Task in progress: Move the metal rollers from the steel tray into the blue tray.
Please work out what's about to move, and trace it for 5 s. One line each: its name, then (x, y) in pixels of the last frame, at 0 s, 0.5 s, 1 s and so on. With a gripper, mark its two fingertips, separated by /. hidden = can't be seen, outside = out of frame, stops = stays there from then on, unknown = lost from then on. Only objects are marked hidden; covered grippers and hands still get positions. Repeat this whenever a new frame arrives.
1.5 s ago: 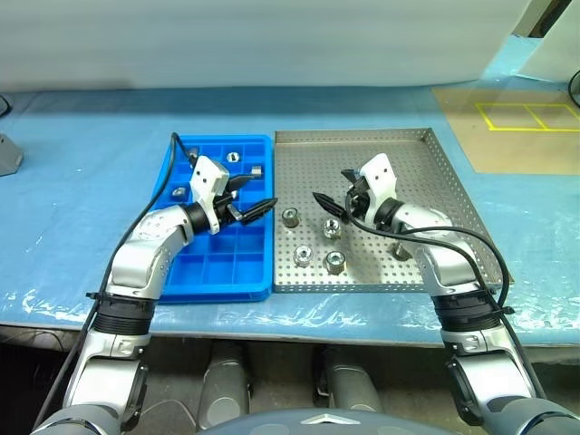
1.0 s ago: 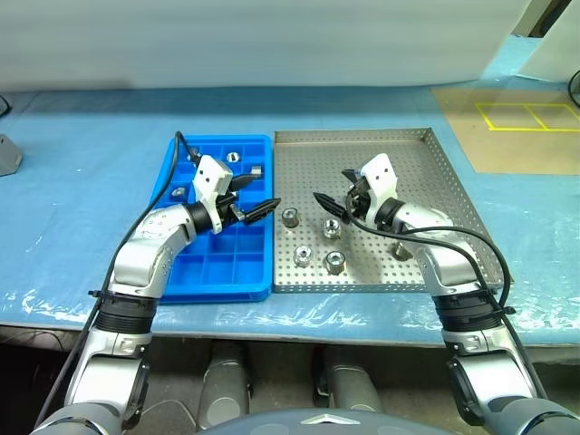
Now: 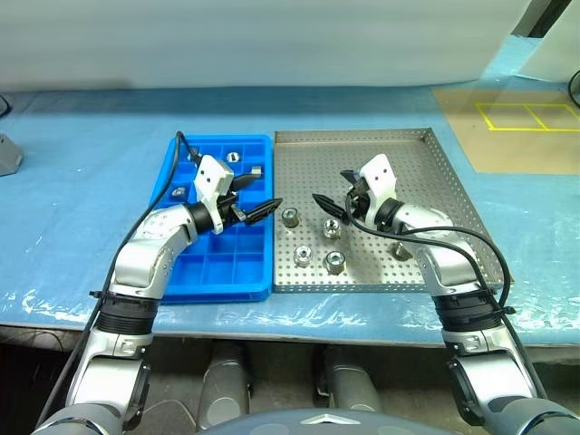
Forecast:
metal roller: (333, 228) (325, 227) (318, 226) (313, 226) (313, 225) (313, 225) (312, 217) (310, 186) (227, 184) (179, 211) (178, 218)
metal roller: (335, 263) (329, 261) (324, 260) (319, 258) (319, 258) (319, 258) (319, 258) (319, 258) (334, 263) (353, 268) (356, 269)
metal roller: (303, 256) (297, 256) (292, 256) (287, 256) (287, 256) (287, 256) (287, 256) (287, 256) (302, 256) (321, 259) (323, 260)
metal roller: (290, 217) (284, 218) (277, 218) (272, 218) hidden hidden hidden (272, 218) (289, 217) hidden hidden
metal roller: hidden hidden hidden (334, 194) (334, 194) (334, 194) (334, 194) (333, 195) (353, 199) hidden hidden
metal roller: (402, 250) (396, 246) (390, 242) (386, 239) (386, 239) (386, 239) (386, 239) (385, 239) (404, 248) hidden hidden
left gripper: (261, 175)/(283, 199) (282, 183)/(297, 212) (302, 192)/(311, 225) (319, 198)/(319, 236) (319, 208)/(319, 238) (320, 218)/(320, 239) (319, 212)/(320, 229) (317, 173)/(323, 192) (230, 172)/(240, 189) (180, 200)/(196, 214) (179, 208)/(192, 223)
right gripper: (340, 172)/(312, 194) (372, 179)/(339, 198) (403, 185)/(366, 202) (429, 190)/(388, 206) (427, 191)/(386, 206) (425, 192)/(384, 207) (421, 188)/(381, 203) (408, 181)/(368, 198) (324, 165)/(302, 196) (264, 188)/(259, 225) (256, 195)/(249, 233)

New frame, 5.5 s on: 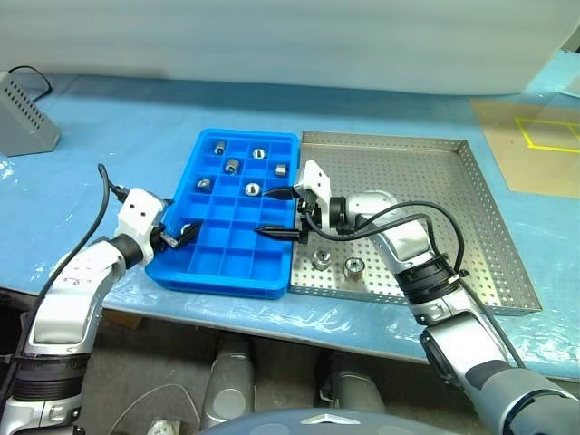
metal roller: (188, 231) (183, 236) hidden (158, 247) (157, 247) (159, 247) (160, 246) (162, 245) (173, 238) (190, 229) hidden
metal roller: (353, 268) (350, 267) (338, 264) (327, 261) (328, 261) (316, 249) (285, 221) (253, 193) (224, 188) (207, 192) (214, 208)
metal roller: (321, 259) (317, 258) (305, 256) (295, 257) (295, 257) (296, 258) (299, 258) (301, 259) (311, 260) (324, 262) (318, 261)
metal roller: hidden (306, 218) (294, 217) hidden (281, 217) (282, 218) (284, 218) (286, 218) (291, 218) hidden (304, 218)
metal roller: hidden hidden (358, 200) (344, 197) (345, 197) (345, 197) hidden hidden hidden hidden hidden
metal roller: hidden (421, 259) (409, 251) (393, 245) (394, 245) (395, 245) (397, 246) (399, 248) (403, 251) hidden hidden
left gripper: (176, 201)/(202, 222) (228, 178)/(247, 208) (324, 195)/(328, 232) (336, 235)/(332, 268) (333, 247)/(330, 276) (320, 237)/(318, 259) (285, 210)/(290, 230) (251, 184)/(261, 201) (222, 180)/(234, 195) (205, 188)/(219, 198) (209, 194)/(229, 208)
right gripper: (263, 193)/(254, 230) (312, 182)/(298, 216) (373, 175)/(348, 202) (391, 189)/(361, 213) (398, 192)/(365, 214) (386, 190)/(355, 215) (351, 188)/(326, 217) (316, 185)/(297, 219) (271, 191)/(263, 230) (241, 193)/(235, 234) (260, 186)/(250, 222)

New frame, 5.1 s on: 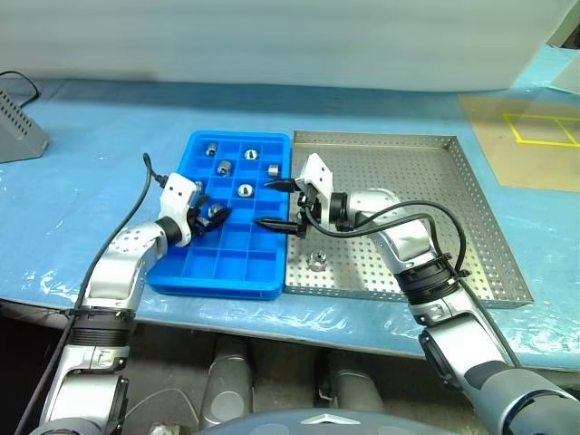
metal roller: hidden hidden hidden hidden hidden (157, 247) (157, 247) (159, 246) (169, 240) (180, 233) (189, 230)
metal roller: (317, 261) (315, 260) (306, 259) (301, 258) (300, 256) (297, 257) (302, 249) (309, 218) (264, 217) (218, 215) (199, 241)
metal roller: (304, 218) (302, 218) (291, 218) (285, 218) hidden hidden hidden (281, 219) hidden hidden hidden
metal roller: hidden hidden (356, 200) (349, 198) (347, 198) (344, 197) (344, 197) (343, 197) hidden hidden hidden
metal roller: hidden hidden (407, 251) (399, 247) (397, 247) (395, 245) (395, 245) (395, 245) hidden hidden hidden
left gripper: (209, 196)/(231, 209) (247, 182)/(265, 204) (299, 190)/(301, 221) (313, 225)/(299, 257) (314, 245)/(298, 275) (308, 253)/(300, 273) (313, 243)/(309, 260) (321, 212)/(320, 229) (274, 207)/(277, 224) (227, 201)/(234, 219) (207, 228)/(217, 244)
right gripper: (264, 185)/(253, 220) (302, 169)/(286, 201) (359, 159)/(334, 185) (379, 165)/(349, 189) (382, 171)/(350, 194) (383, 174)/(351, 196) (379, 171)/(348, 192) (361, 172)/(333, 195) (312, 186)/(296, 217) (263, 201)/(259, 239) (251, 202)/(250, 242)

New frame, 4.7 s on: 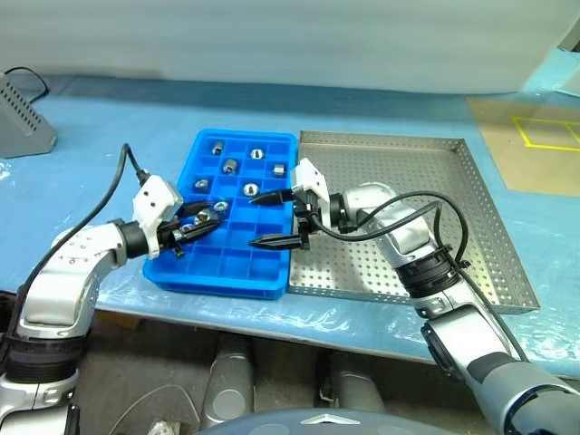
metal roller: (205, 218) (196, 256) (203, 258) (207, 260) (205, 260) (205, 260) (205, 260) (205, 260) (206, 260) (208, 259) (203, 260)
metal roller: hidden hidden hidden (307, 219) (304, 218) (302, 221) (300, 224) (306, 216) (256, 214) (239, 231) (234, 239)
left gripper: (212, 205)/(222, 221) (203, 244)/(214, 260) (220, 225)/(236, 249) (236, 216)/(255, 244) (244, 218)/(262, 246) (249, 222)/(266, 250) (245, 223)/(264, 251) (230, 209)/(250, 235) (197, 199)/(223, 221) (192, 201)/(217, 224) (243, 195)/(263, 219)
right gripper: (248, 202)/(247, 243) (253, 202)/(251, 242) (278, 198)/(275, 236) (296, 197)/(290, 233) (305, 201)/(292, 231) (303, 208)/(288, 237) (301, 215)/(290, 236) (309, 209)/(297, 225) (259, 205)/(248, 224) (241, 205)/(231, 232) (315, 166)/(300, 185)

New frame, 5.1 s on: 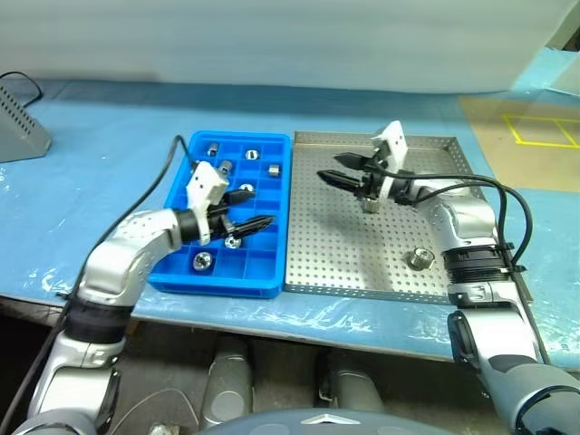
metal roller: hidden hidden hidden (168, 239) (178, 235) (185, 232) hidden hidden hidden hidden (174, 237)
metal roller: hidden hidden hidden hidden (217, 208) (217, 208) hidden (200, 214) (200, 214) (202, 214) (207, 212)
metal roller: (202, 261) (188, 268) (189, 268) (190, 269) (199, 265) (204, 263) (203, 264) (189, 270) (190, 271) (191, 270) (195, 269)
metal roller: (233, 240) (218, 245) (219, 245) (219, 245) (228, 242) (233, 241) (233, 241) (218, 247) (219, 247) (220, 246) (225, 246)
metal roller: (372, 204) (354, 199) (355, 199) (327, 187) (286, 189) (268, 214) (272, 211) hidden hidden hidden (264, 213)
metal roller: (420, 258) (405, 250) (406, 250) (405, 251) hidden hidden (422, 260) (405, 250) (415, 248) (401, 241) (336, 211)
left gripper: (256, 193)/(275, 217) (275, 189)/(293, 215) (271, 192)/(290, 217) (242, 183)/(262, 207) (212, 189)/(234, 212) (205, 197)/(227, 220) (256, 195)/(276, 220) (285, 205)/(302, 231) (292, 203)/(310, 230) (276, 200)/(294, 227) (218, 191)/(238, 213)
right gripper: (333, 157)/(317, 172) (359, 178)/(338, 188) (360, 189)/(342, 198) (331, 180)/(314, 191) (289, 183)/(274, 195) (268, 187)/(257, 207) (343, 188)/(330, 211) (411, 232)/(396, 250) (422, 237)/(405, 253) (403, 231)/(388, 246) (334, 200)/(322, 219)

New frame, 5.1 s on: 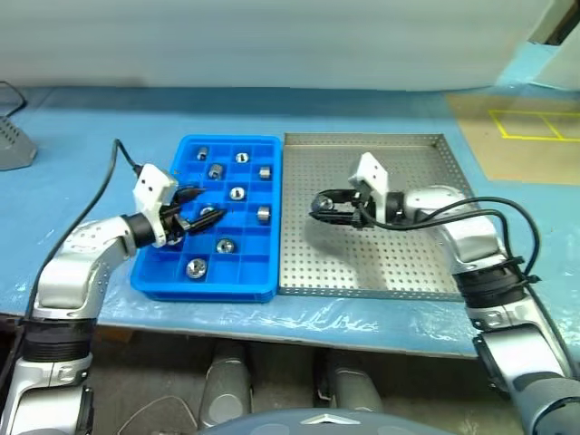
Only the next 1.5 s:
metal roller: (174, 237) (182, 235) (190, 232) (197, 227)
metal roller: (208, 212) (215, 210) (223, 208) (229, 206)
metal roller: (196, 268) (203, 264) (209, 260) (215, 257)
metal roller: (226, 246) (232, 243) (239, 240) (244, 238)
metal roller: (264, 213) (271, 212) (278, 211) (284, 210)
metal roller: (323, 205) (303, 228) (283, 251) (266, 270)
left gripper: (206, 189)/(227, 210) (210, 209)/(231, 234) (215, 230)/(235, 257) (222, 240)/(242, 267)
right gripper: (320, 194)/(309, 214) (302, 207)/(295, 230) (285, 220)/(281, 246) (280, 219)/(276, 244)

